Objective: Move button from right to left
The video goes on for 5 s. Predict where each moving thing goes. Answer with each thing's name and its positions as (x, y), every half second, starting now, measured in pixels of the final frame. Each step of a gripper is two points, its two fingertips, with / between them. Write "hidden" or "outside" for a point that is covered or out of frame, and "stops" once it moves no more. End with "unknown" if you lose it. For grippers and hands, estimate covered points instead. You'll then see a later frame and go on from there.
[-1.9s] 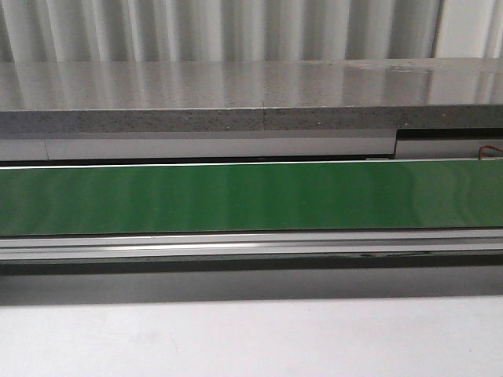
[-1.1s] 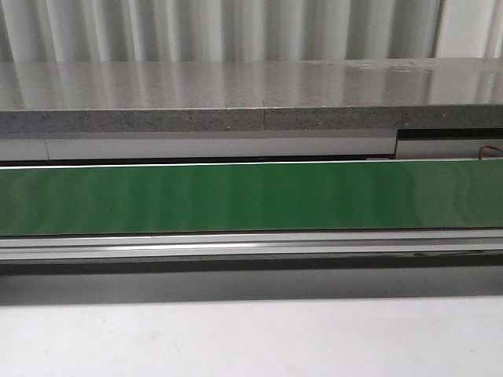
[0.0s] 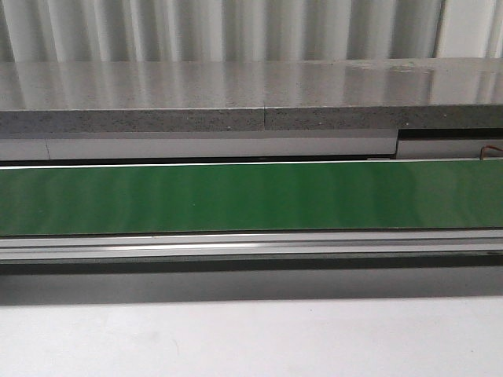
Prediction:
yellow-capped push button with blue base: hidden hidden hidden hidden hidden hidden hidden hidden hidden (493, 160) (480, 170)

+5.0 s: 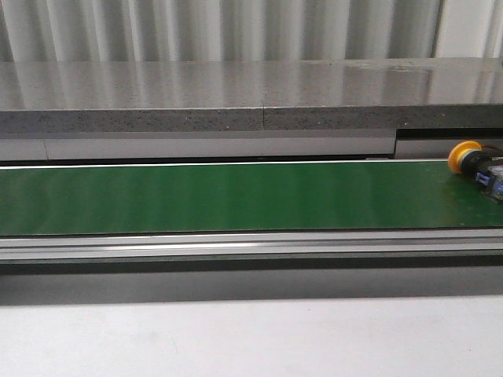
yellow-capped push button with blue base: (480, 170) (464, 173) (424, 174) (384, 175) (349, 175) (322, 176) (293, 176) (266, 177) (238, 178) (210, 178) (181, 179)
robot's left gripper: outside outside outside outside outside outside outside outside (26, 112)/(100, 101) (134, 146)/(198, 139) (157, 196)/(220, 194)

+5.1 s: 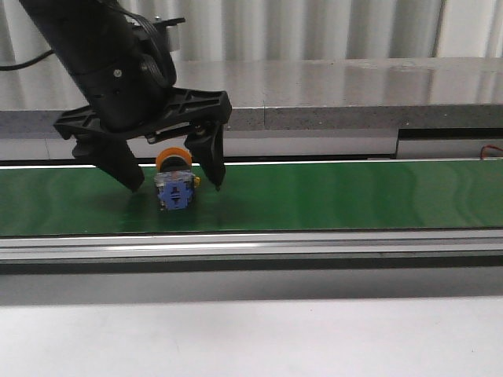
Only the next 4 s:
yellow-capped push button with blue base: (175, 179) (112, 153) hidden hidden hidden hidden hidden hidden hidden
robot's left gripper: (157, 205)/(220, 203) (13, 125)/(44, 131) outside outside outside outside outside outside outside

